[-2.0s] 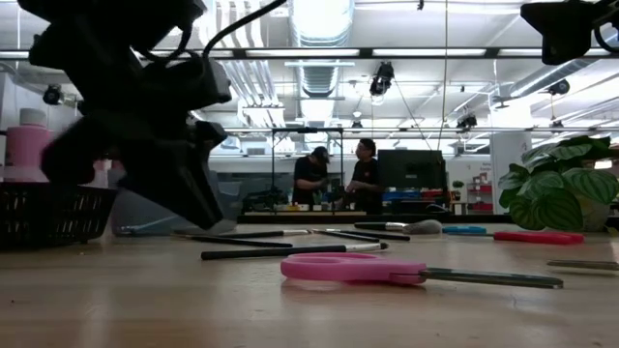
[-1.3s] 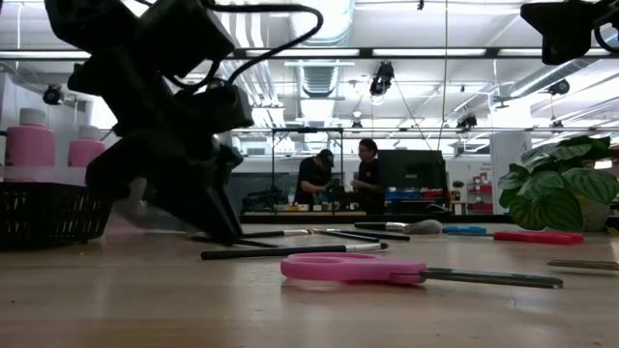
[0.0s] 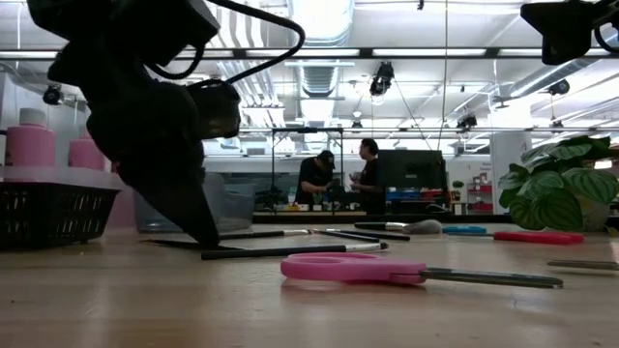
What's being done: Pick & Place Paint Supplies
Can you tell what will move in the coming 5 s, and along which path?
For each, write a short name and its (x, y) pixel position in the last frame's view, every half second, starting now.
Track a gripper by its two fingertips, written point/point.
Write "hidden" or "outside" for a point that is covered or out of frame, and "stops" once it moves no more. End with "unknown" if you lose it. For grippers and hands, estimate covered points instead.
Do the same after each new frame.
black paintbrush with orange bristles: (196, 246) (155, 252) (144, 253) (142, 253) (142, 253) (145, 253) (150, 252) (177, 244) (179, 243) (178, 219) (187, 175)
robot's left gripper: (202, 253)/(201, 252) (161, 254)/(158, 251) (179, 191)/(168, 192) (146, 223)/(106, 229) (140, 253)/(96, 261) (140, 258)/(124, 261) (145, 257)/(144, 258) (186, 245)/(186, 245) (197, 239)/(197, 239) (200, 217)/(200, 217) (213, 175)/(213, 175)

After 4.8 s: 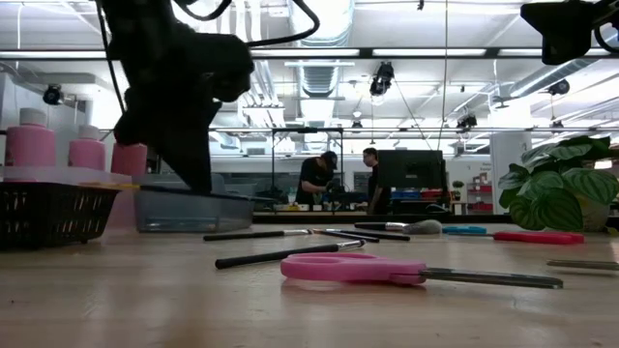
black paintbrush with orange bristles: (179, 191) (199, 151) (214, 120) (211, 133) (207, 163) (203, 185) (195, 211) (192, 224) stops
robot's left gripper: (206, 191)/(206, 191) (222, 133)/(222, 133) (228, 119)/(228, 119) (219, 129)/(220, 129) (216, 164)/(217, 164) (209, 185)/(210, 185) (205, 187)/(212, 189) (210, 182)/(221, 185) (263, 157)/(272, 158) (265, 170)/(270, 169) (261, 184)/(267, 183)

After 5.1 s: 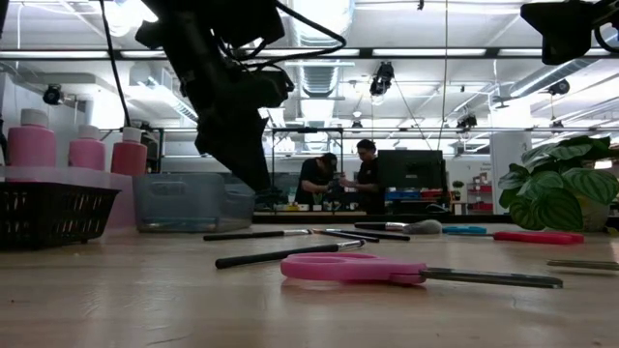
black brush with fine tip: (259, 235) (259, 235) (259, 235) (259, 235) (259, 235) (260, 235) (261, 235) (263, 235) (266, 235) (263, 234) (254, 208)
robot's left gripper: (261, 188)/(267, 186) (256, 188)/(261, 186) (254, 166)/(259, 165) (281, 190)/(286, 193) (261, 214)/(266, 217) (259, 225)/(264, 229) (258, 232)/(262, 236) (261, 233)/(263, 235) (263, 234)/(264, 234) (264, 233)/(264, 233) (257, 229)/(258, 230)

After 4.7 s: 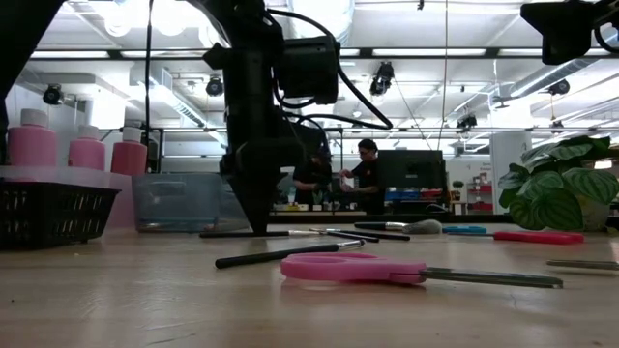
black brush with fine tip: (261, 234) (250, 191) (238, 148) (221, 131) (204, 172) (199, 200) (196, 223) stops
red paint bottle: (128, 177) (128, 177) (128, 177) (128, 177) (128, 177) (127, 177) (126, 177) (114, 177) stops
robot's left gripper: (260, 231)/(260, 231) (257, 218)/(257, 218) (241, 137)/(241, 137) (218, 131)/(219, 131) (207, 175)/(207, 175) (195, 188)/(196, 188) (194, 187)/(204, 187) (229, 176)/(237, 175) (241, 163)/(249, 160) (240, 148)/(254, 136) (230, 119)/(246, 87)

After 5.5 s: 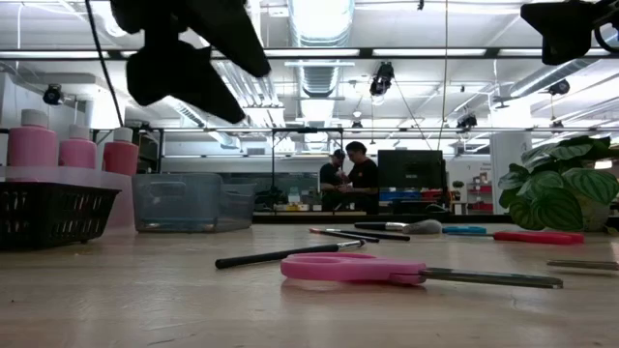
black brush with rounded tip: (291, 253) (291, 253) (284, 251) (280, 250) (280, 250) (277, 250) (272, 238) (254, 180) (225, 114) (218, 140) (211, 166)
robot's left gripper: (241, 117)/(261, 72) (286, 199)/(317, 199) (283, 221)/(314, 232) (275, 246)/(304, 256) (283, 255)/(291, 258) (289, 256)/(290, 256) (286, 241)/(287, 241) (268, 172)/(269, 172) (233, 113)/(234, 113) (213, 134)/(214, 134) (218, 164)/(219, 164)

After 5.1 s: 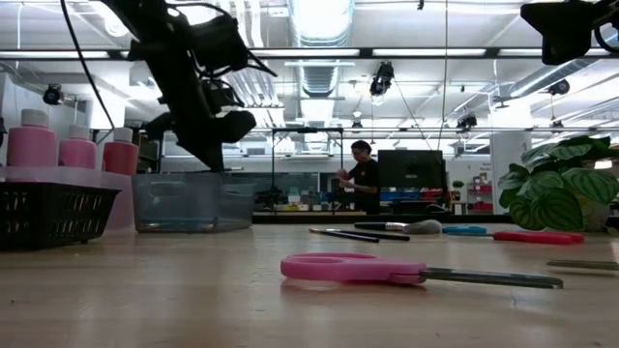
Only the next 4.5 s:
black brush with rounded tip: (210, 171) (201, 198) (197, 221) stops
robot's left gripper: (219, 169)/(220, 169) (211, 194)/(212, 194) (205, 197)/(211, 198) (209, 191)/(219, 192) (251, 134)/(259, 131) (271, 138)/(282, 131) (319, 184)/(335, 178) (326, 207)/(343, 201) (336, 216)/(353, 209) (332, 233)/(348, 226)

